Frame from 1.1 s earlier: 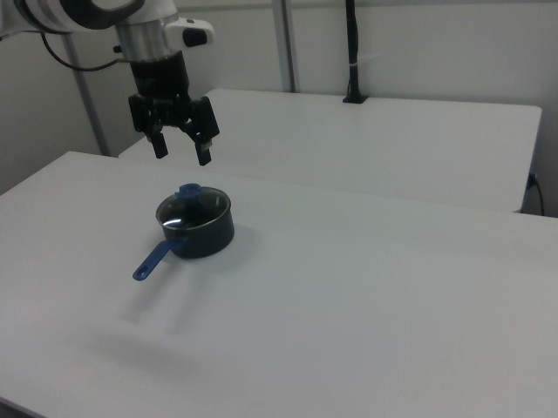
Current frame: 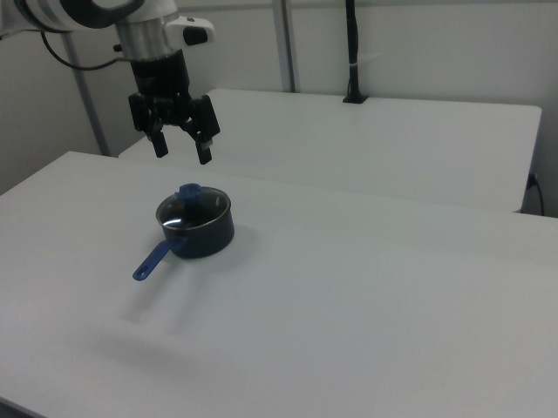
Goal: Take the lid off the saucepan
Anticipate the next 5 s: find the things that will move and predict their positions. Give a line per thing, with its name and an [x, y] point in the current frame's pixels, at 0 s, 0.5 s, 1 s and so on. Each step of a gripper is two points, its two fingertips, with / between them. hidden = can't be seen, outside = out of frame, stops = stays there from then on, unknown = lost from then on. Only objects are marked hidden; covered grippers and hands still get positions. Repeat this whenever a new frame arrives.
gripper: [205, 162]/[166, 156] [205, 162]/[166, 156] [206, 161]/[165, 156] [205, 161]/[161, 159] [210, 171]/[169, 168] [209, 157]/[178, 150] [206, 174]/[179, 165] [201, 191]/[174, 182] [200, 199]/[175, 192] [193, 204]/[177, 199] [192, 185]/[179, 181]

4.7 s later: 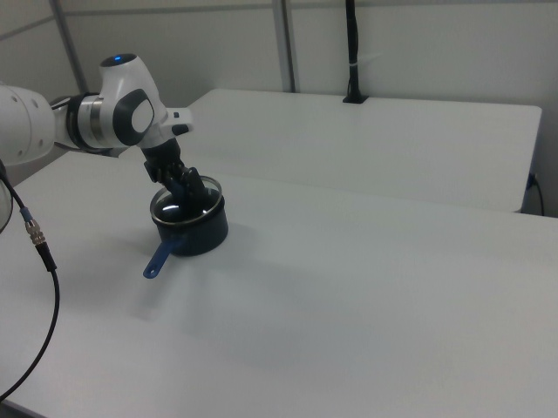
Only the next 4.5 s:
glass lid with blue knob: [186, 199] [205, 203] [225, 206] [242, 218] [249, 258] [256, 297] [258, 313] stops
gripper: [192, 201]/[179, 197] [196, 177]/[183, 173] [225, 183]/[208, 181] [256, 219]/[236, 218] [263, 275]/[242, 274] [265, 300]/[245, 299] [269, 310]/[247, 309] [283, 292]/[241, 291] [234, 190]/[196, 183] [192, 169]/[153, 156]

